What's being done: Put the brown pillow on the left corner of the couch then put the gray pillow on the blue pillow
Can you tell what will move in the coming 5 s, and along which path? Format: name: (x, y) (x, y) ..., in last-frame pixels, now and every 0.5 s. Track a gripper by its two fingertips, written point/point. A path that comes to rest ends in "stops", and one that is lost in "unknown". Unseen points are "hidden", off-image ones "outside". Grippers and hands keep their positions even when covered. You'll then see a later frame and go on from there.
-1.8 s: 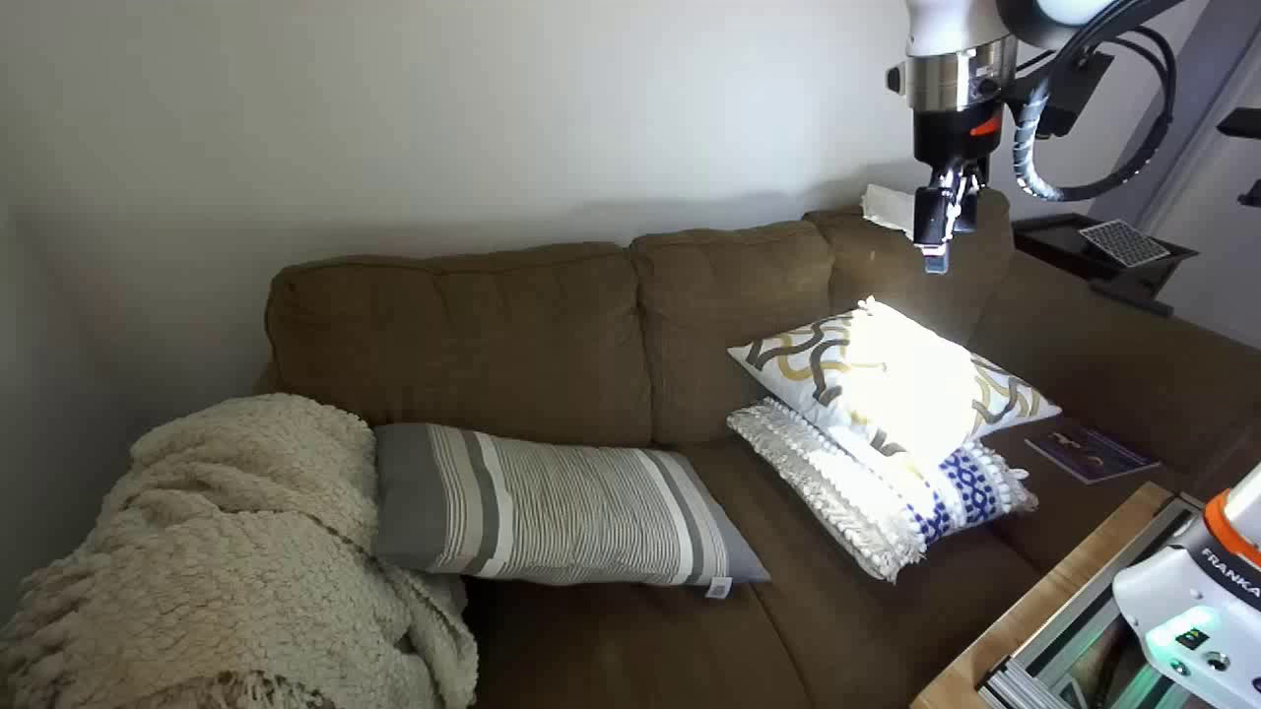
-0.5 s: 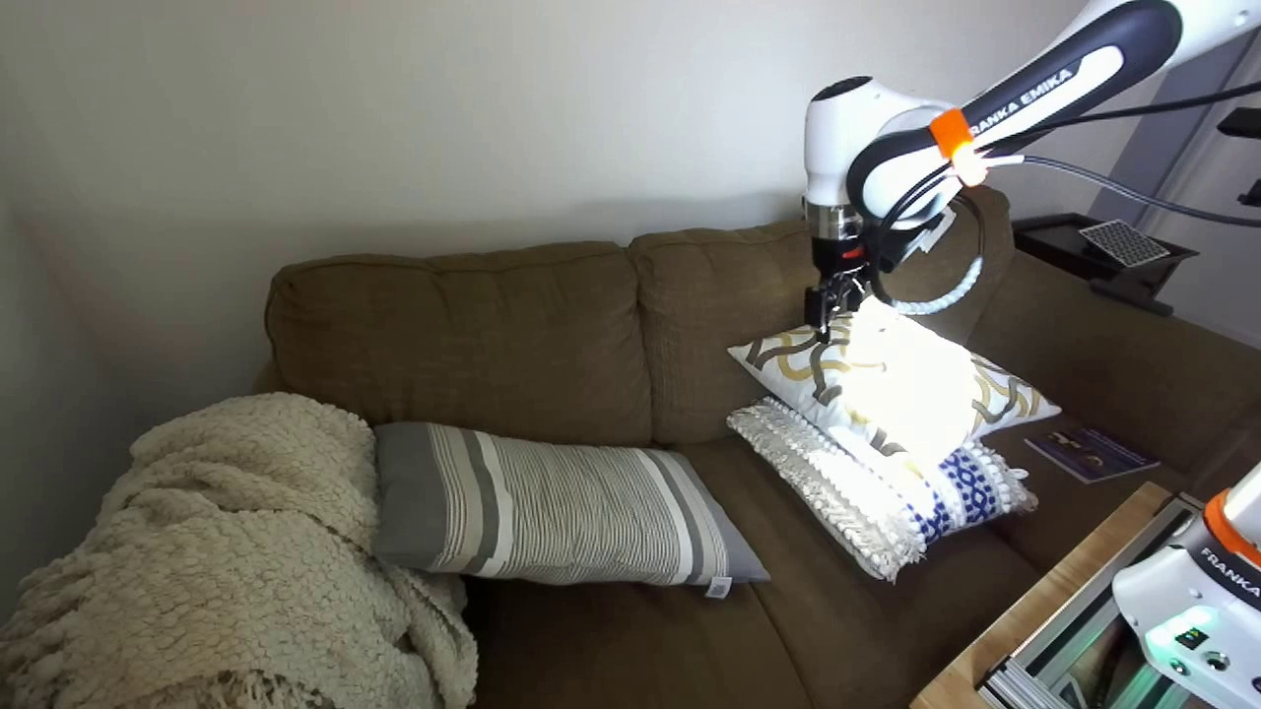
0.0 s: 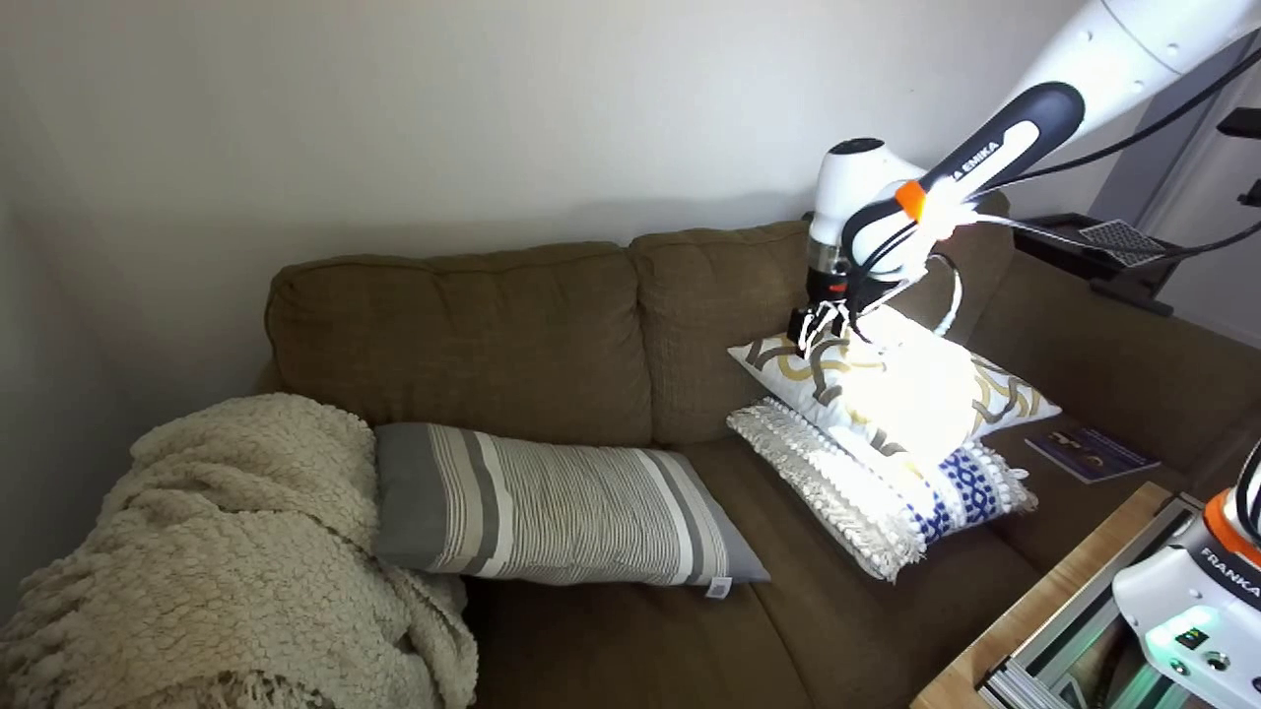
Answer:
white pillow with brown wavy pattern: (893, 386) (893, 386) (893, 390) (893, 391) (893, 391) (898, 381) (912, 365) (920, 356) (926, 356) (943, 347) (954, 344)
gripper: (833, 334)/(802, 355) (866, 364)/(833, 384) (867, 383)/(833, 404) (871, 403)/(842, 422) (859, 403)/(847, 409) (863, 369)/(862, 369) (906, 316)/(906, 316) (918, 309)/(918, 309) (927, 305)/(927, 305) (954, 283)/(954, 283) (974, 266)/(974, 266)

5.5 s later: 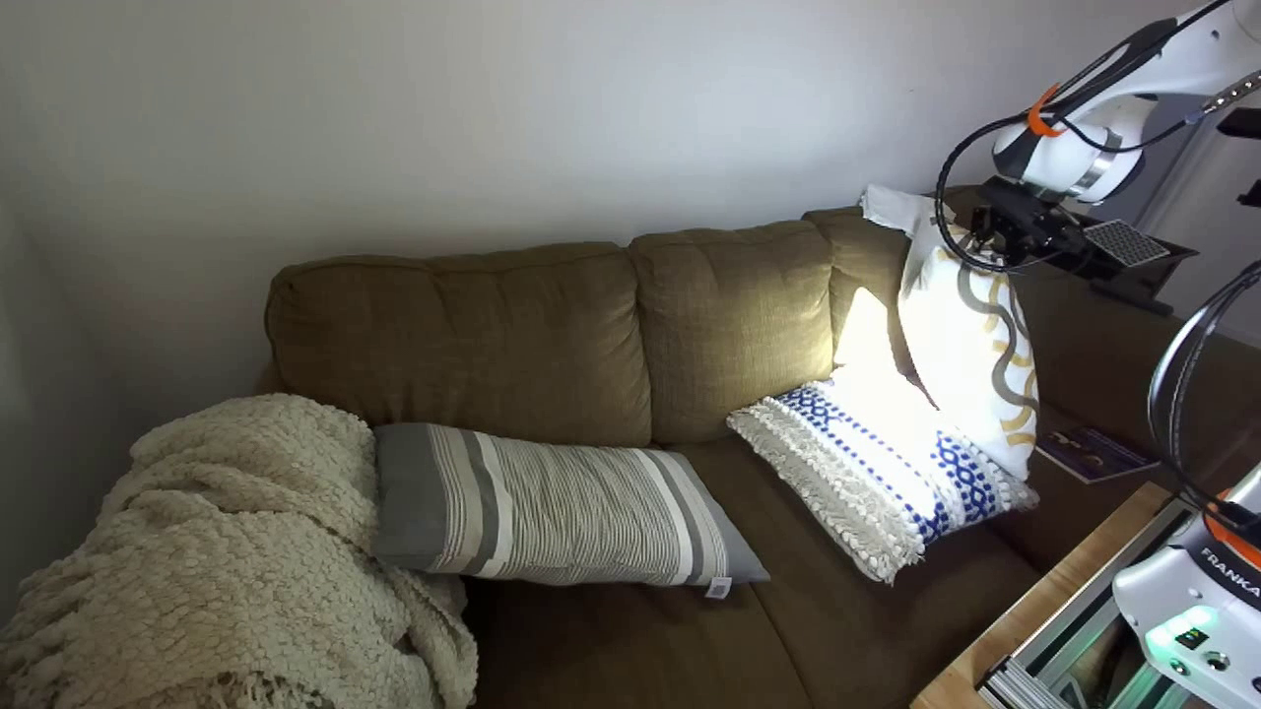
white pillow with brown wavy pattern: (965, 341) (969, 330) (972, 320) (970, 319) (986, 304) (986, 300) (980, 301) (973, 306) (965, 322) stops
gripper: (975, 259)/(975, 259) (1006, 249)/(1006, 249) (1004, 240)/(1004, 240) (993, 245)/(993, 245) (1014, 234)/(1014, 234) (1019, 224)/(1019, 224) (1009, 228)/(1009, 228) (1002, 237)/(1002, 237) (1013, 223)/(996, 216) (989, 224)/(954, 206) (961, 249)/(920, 234)

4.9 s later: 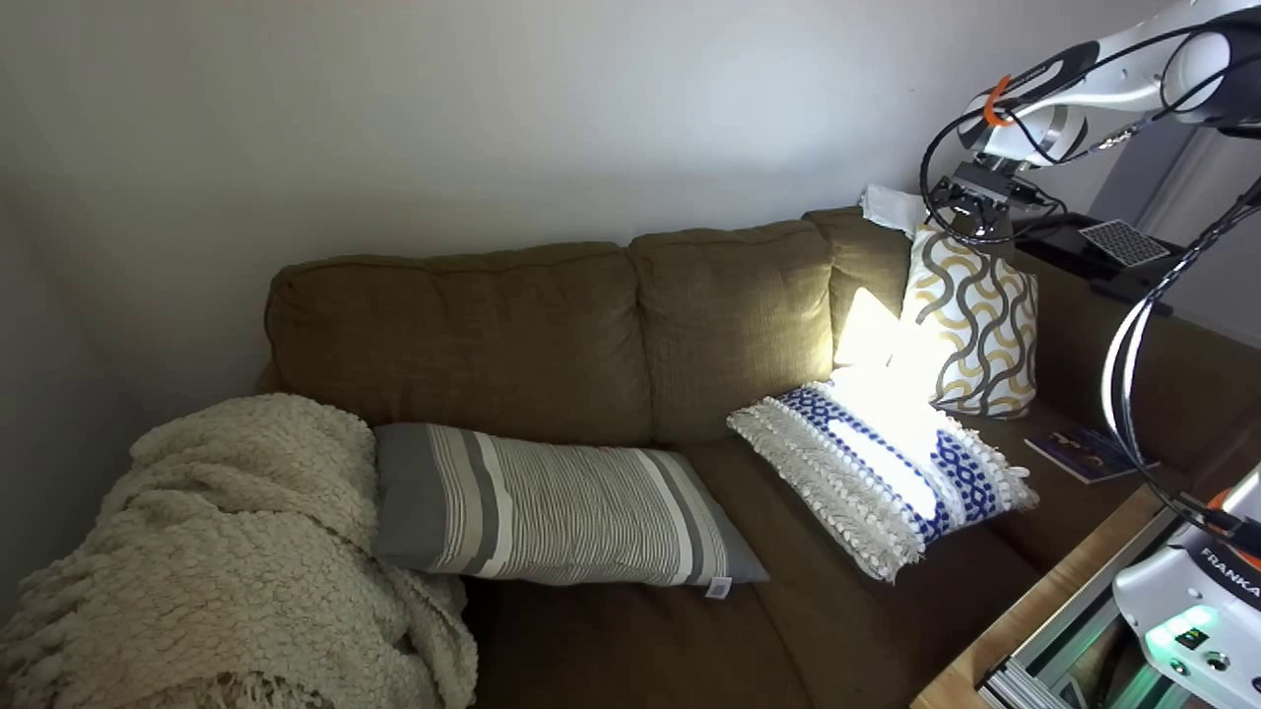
gripper: (967, 241)/(929, 225) (942, 283)/(897, 272) (914, 336)/(865, 329) (915, 333)/(865, 325) (863, 376)/(816, 367) (800, 429)/(756, 417) (779, 440)/(737, 426) (759, 449)/(719, 434) (734, 462)/(696, 445) (713, 467)/(679, 447) (705, 462)/(672, 441)

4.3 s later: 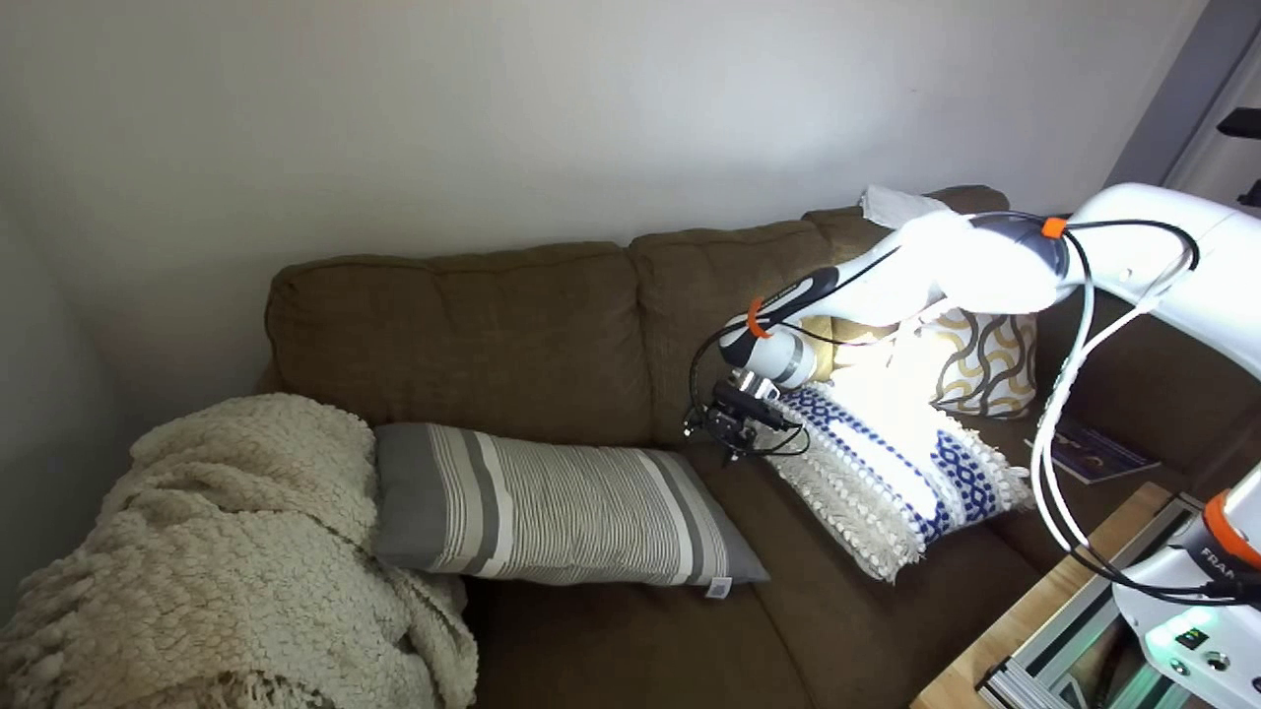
gray striped pillow: (558, 508) (558, 508) (558, 508) (558, 508) (558, 508) (558, 508) (558, 503) (566, 493) (608, 494) (639, 493) (659, 484)
gripper: (723, 467)/(687, 448) (707, 461)/(673, 441) (706, 467)/(672, 446) (706, 479)/(670, 460) (696, 479)/(675, 468) (685, 467)/(684, 467) (684, 453)/(683, 452) (688, 417)/(688, 417) (719, 384)/(718, 384) (756, 361)/(755, 361) (760, 363)/(759, 363)

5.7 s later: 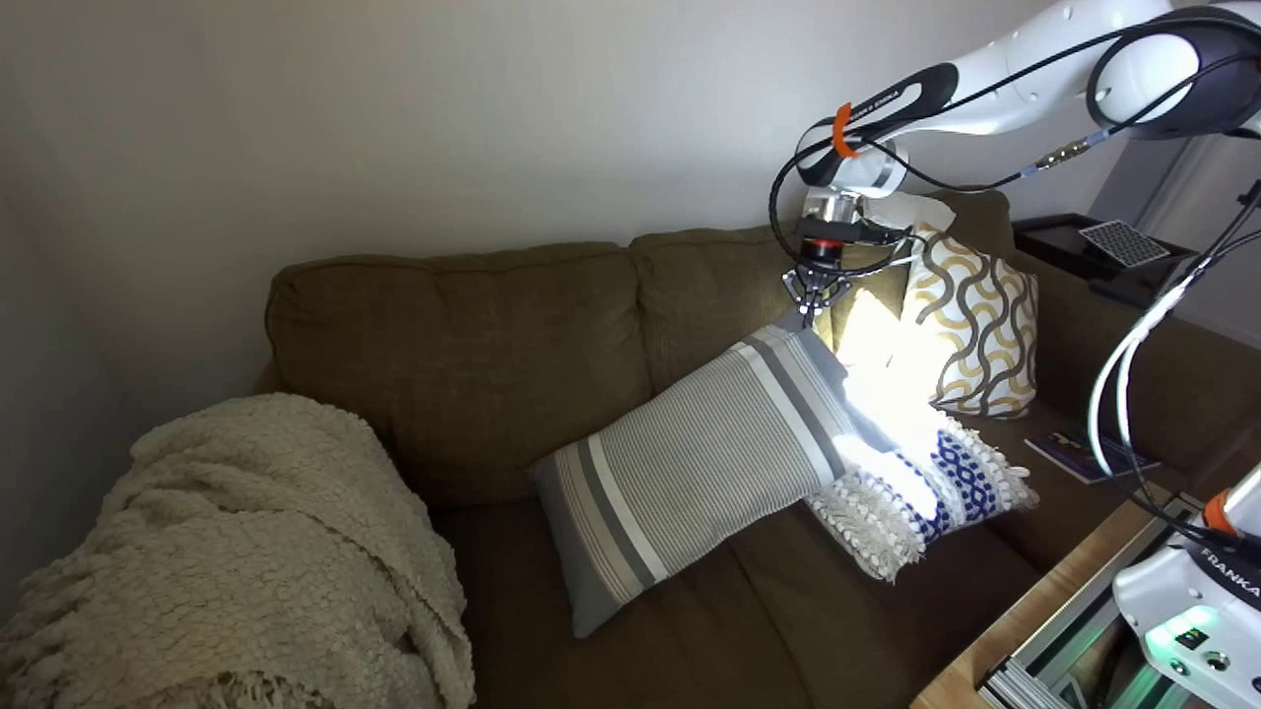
gray striped pillow: (707, 461) (779, 426) (820, 398) (827, 394) (835, 391) (832, 404) stops
gripper: (809, 328)/(809, 328) (867, 291)/(866, 291) (884, 269)/(883, 269) (888, 270)/(887, 270) (917, 272)/(917, 272) (921, 289)/(910, 287) (941, 264)/(907, 256) (950, 260)/(912, 250) (945, 271)/(911, 259) (954, 278)/(920, 266) (951, 276)/(933, 271)

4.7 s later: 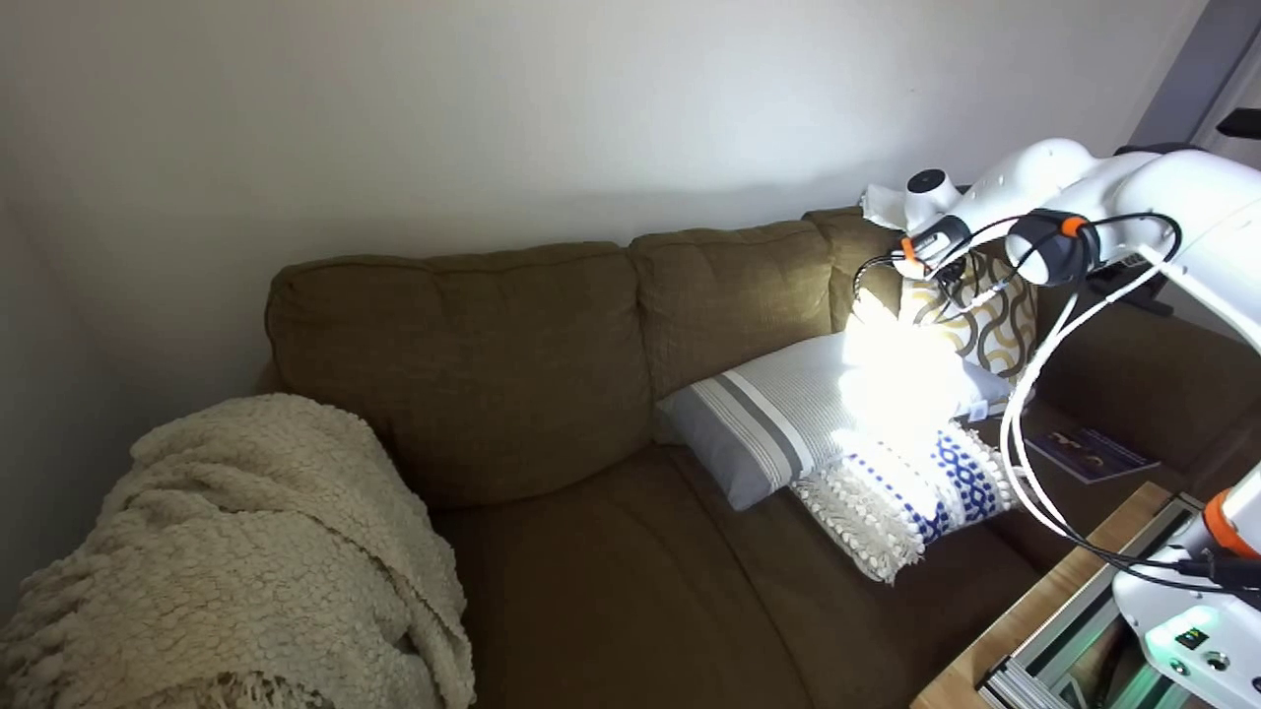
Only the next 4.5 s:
white pillow with brown wavy pattern: (962, 329) (967, 329) (983, 325) (991, 318) (999, 311) (999, 307) (999, 304) (999, 304) (1001, 314) (1002, 323)
gripper: (949, 281)/(921, 272) (958, 268)/(950, 265) (989, 244)/(985, 243) (1032, 230)/(1029, 228) (1031, 238)/(1029, 236) (1023, 231)/(1021, 228) (1052, 222)/(1051, 219) (1051, 244)/(1050, 240) (1070, 225)/(1066, 207) (1034, 215)/(1016, 192)

